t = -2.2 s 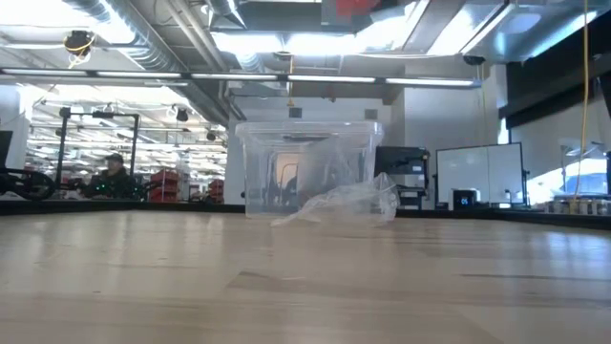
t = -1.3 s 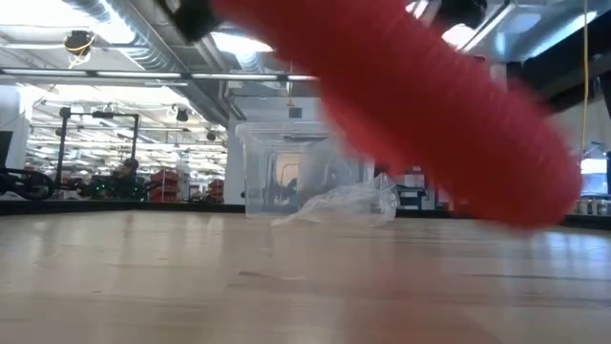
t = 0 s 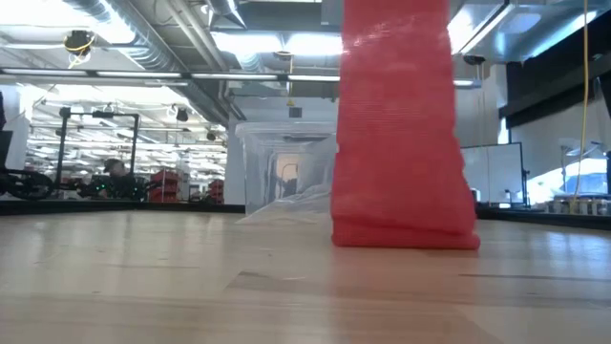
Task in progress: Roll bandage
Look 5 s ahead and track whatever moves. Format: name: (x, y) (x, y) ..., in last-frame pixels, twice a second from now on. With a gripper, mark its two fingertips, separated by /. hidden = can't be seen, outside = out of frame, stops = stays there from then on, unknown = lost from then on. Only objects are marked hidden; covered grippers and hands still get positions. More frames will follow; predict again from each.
red bandage: (399, 129) (389, 129) (387, 126) (386, 129) (385, 131) (382, 127) (382, 126) (411, 127) (446, 129) (571, 81) (430, 8)
robot's right gripper: outside outside/(403, 4) (399, 24)/(395, 40) (387, 28)/(387, 29) (386, 45)/(385, 45) (382, 4)/(380, 13) (393, 39)/(385, 54) (368, 49)/(367, 50) outside outside outside

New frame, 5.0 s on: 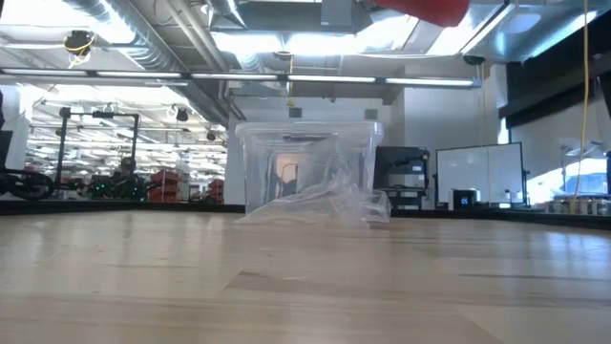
red bandage: (430, 8) (454, 2) (449, 13) (496, 48) (543, 82) (544, 102) (514, 113) (504, 89) (451, 76) (432, 87) (426, 112)
robot's left gripper: outside outside outside (503, 66)/(505, 66) (505, 112)/(508, 111) (507, 108)/(510, 108) (508, 107)/(510, 107) outside outside outside outside
robot's right gripper: outside outside (363, 30)/(368, 35) (385, 106)/(393, 127) (404, 83)/(412, 110) (401, 50)/(410, 76) (451, 42)/(456, 75) outside outside outside outside

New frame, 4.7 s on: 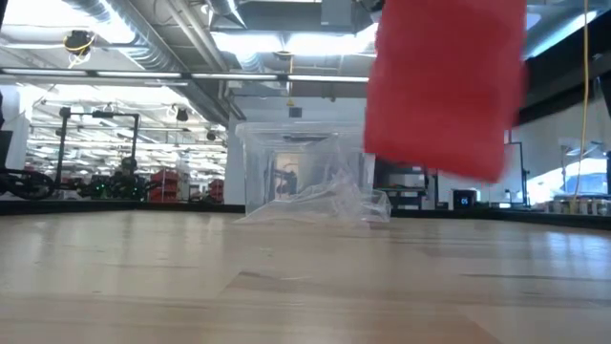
red bandage: (446, 86) (413, 129) (401, 126) (394, 126) (413, 126) (456, 111) (514, 86) hidden hidden hidden (380, 13)
robot's right gripper: outside outside outside/(438, 8) (403, 29)/(401, 53) (394, 36)/(393, 37) (410, 23)/(410, 23) outside outside outside outside (357, 24)/(357, 24)

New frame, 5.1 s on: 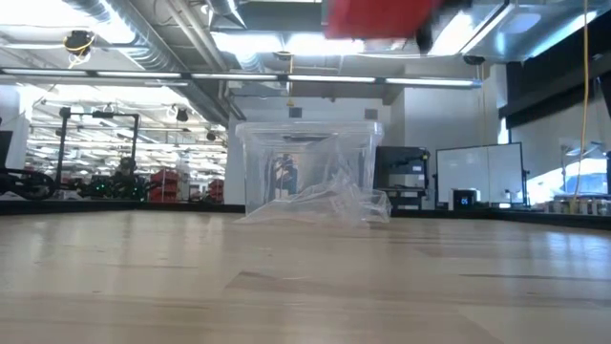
red bandage: (380, 13) (458, 62) (494, 110) (510, 114) (508, 140) (512, 129) (483, 118) (447, 115) (453, 111) hidden hidden
robot's left gripper: outside (437, 3)/(437, 3) (459, 97)/(462, 97) (461, 98)/(463, 97) (474, 33)/(477, 32) outside outside outside outside outside outside
robot's right gripper: (357, 46)/(357, 46) (389, 137)/(394, 151) (411, 125)/(422, 145) (427, 62)/(432, 94) (529, 46)/(505, 86) outside/(496, 10) (494, 24)/(463, 48) (444, 11)/(439, 18) (434, 35)/(434, 36) outside outside

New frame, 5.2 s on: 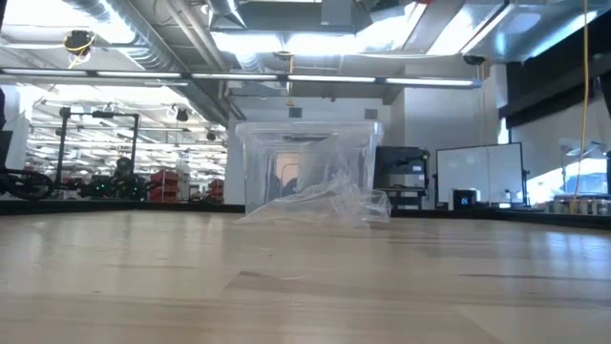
red bandage: hidden hidden (390, 8) (418, 54) (447, 101) (493, 101) (552, 71) (472, 68) (452, 73) (466, 65) (457, 60)
robot's left gripper: outside outside outside (415, 21)/(416, 20) (411, 109)/(412, 108) (441, 76)/(443, 75) outside outside outside outside outside
robot's right gripper: outside outside (369, 24)/(369, 26) (365, 83)/(370, 106) (392, 85)/(406, 125) (375, 47)/(390, 90) (472, 8)/(463, 53) outside outside outside outside

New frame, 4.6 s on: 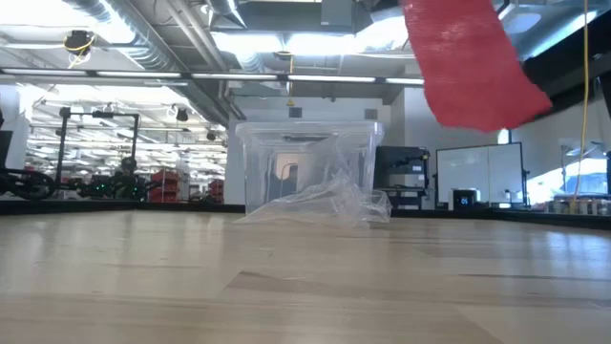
red bandage: (470, 62) (454, 59) (453, 53) (475, 41) (497, 30) (535, 7) hidden hidden hidden (434, 38) (468, 65)
robot's left gripper: outside outside outside outside outside outside outside outside outside outside (433, 45)/(434, 45)
robot's right gripper: outside outside outside outside outside outside outside outside (371, 1)/(371, 2) (394, 49)/(396, 68) (383, 76)/(396, 107)

